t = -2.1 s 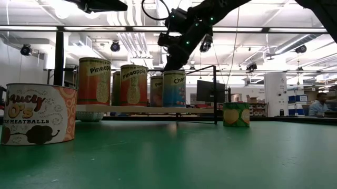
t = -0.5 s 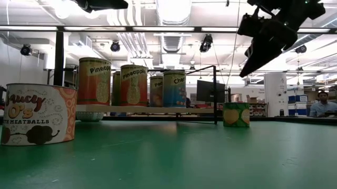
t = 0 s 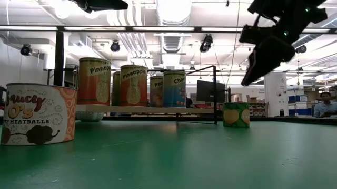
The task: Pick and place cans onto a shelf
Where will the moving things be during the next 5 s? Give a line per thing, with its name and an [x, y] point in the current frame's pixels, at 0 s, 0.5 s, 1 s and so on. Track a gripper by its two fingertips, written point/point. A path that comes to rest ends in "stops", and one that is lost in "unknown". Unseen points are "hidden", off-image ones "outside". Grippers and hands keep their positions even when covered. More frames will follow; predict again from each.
small green can: [236, 114] [236, 114] [236, 114] [235, 113] [227, 97] [216, 76] [210, 76] [205, 82] [198, 95] [197, 98] [197, 98]
robot's right gripper: [244, 83]/[241, 83] [250, 103]/[247, 101] [236, 109]/[238, 109] [233, 112]/[235, 112] [235, 101]/[236, 104] [213, 65]/[214, 72] [209, 63]/[213, 66] [201, 79]/[208, 80] [192, 94]/[200, 92] stops

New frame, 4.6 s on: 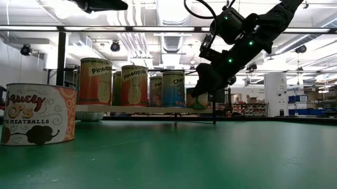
robot's left gripper: [127, 7]/[127, 7] [127, 7]/[127, 7] [127, 7]/[127, 7] [127, 7]/[127, 7] [127, 7]/[127, 7] [127, 7]/[127, 7] [127, 7]/[127, 7] [127, 8]/[127, 8] [127, 8]/[127, 8] [127, 8]/[127, 8] outside
robot's right gripper: [192, 95]/[201, 93] [192, 90]/[201, 89] [193, 79]/[203, 79] [199, 61]/[206, 64] [205, 56]/[205, 56] [205, 73]/[205, 73] [201, 83]/[201, 83] [206, 91]/[206, 91] [200, 89]/[200, 89] [207, 80]/[207, 80] [216, 64]/[216, 64]

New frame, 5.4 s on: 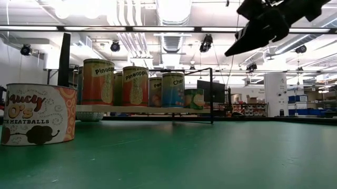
robot's left gripper: outside [192, 21]/[192, 21] [206, 48]/[206, 48] [215, 78]/[215, 78] [207, 89]/[207, 89] [204, 88]/[204, 88] [204, 85]/[204, 85] [199, 87]/[199, 87] [204, 88]/[204, 88] [201, 90]/[201, 90] [200, 70]/[200, 70]
robot's right gripper: [225, 53]/[225, 53] [238, 34]/[237, 34] [242, 30]/[242, 30] [239, 24]/[239, 24] [239, 25]/[239, 25] [239, 25]/[239, 25] [239, 25]/[239, 25] [240, 27]/[240, 27] stops

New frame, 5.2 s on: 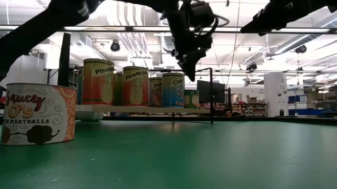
robot's left gripper: [194, 78]/[194, 78] [197, 82]/[197, 82] [207, 48]/[207, 48] [193, 44]/[193, 44] [170, 9]/[170, 9] [155, 12]/[155, 12] stops
robot's right gripper: [241, 28]/[240, 29] [241, 28]/[240, 29] [241, 29]/[241, 29] [236, 35]/[236, 35] [214, 63]/[213, 63] [200, 82]/[200, 82] [196, 89]/[196, 89] [195, 88]/[195, 87] [195, 89]/[195, 89] [196, 91]/[196, 91] [194, 96]/[194, 96]

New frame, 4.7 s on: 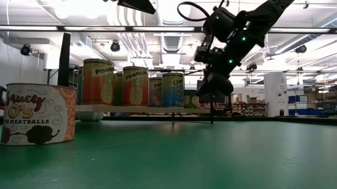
small green can: [190, 99] [189, 99] [188, 99] [187, 99] [186, 99] [186, 99] [186, 99] [186, 99] [186, 99] [183, 100] [181, 100]
robot's left gripper: [153, 11]/[153, 11] [153, 11]/[153, 11] [153, 11]/[153, 11] [153, 11]/[153, 11] outside [117, 5]/[117, 5] stops
robot's right gripper: [196, 94]/[196, 94] [194, 96]/[194, 95] [192, 91]/[192, 91] [189, 85]/[189, 84] [186, 59]/[186, 59] [187, 79]/[187, 79] [186, 90]/[186, 90] [184, 93]/[184, 93] [181, 96]/[181, 96] [176, 95]/[176, 95] [176, 90]/[176, 90]

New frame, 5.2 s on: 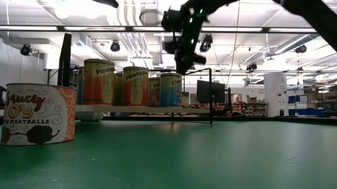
white Saucy O's can: [39, 114] [39, 114] [39, 114] [137, 115] [211, 115] [216, 115] [216, 115] [216, 115] [224, 115] stops
robot's left gripper: [117, 5]/[117, 5] outside [25, 32]/[25, 32] [90, 92]/[90, 92] [148, 45]/[148, 45] [150, 49]/[150, 49] [156, 49]/[156, 49] [179, 94]/[179, 94] [224, 113]/[224, 113] [224, 73]/[224, 73] [226, 75]/[231, 73]
robot's right gripper: [177, 79]/[177, 79] [185, 40]/[185, 40] [213, 46]/[213, 46] [207, 48]/[207, 48] [231, 65]/[231, 65] [226, 70]/[225, 71] [254, 107]/[239, 107] [241, 103]/[229, 106] [245, 108]/[238, 105] [253, 69]/[247, 69] [262, 52]/[254, 53]

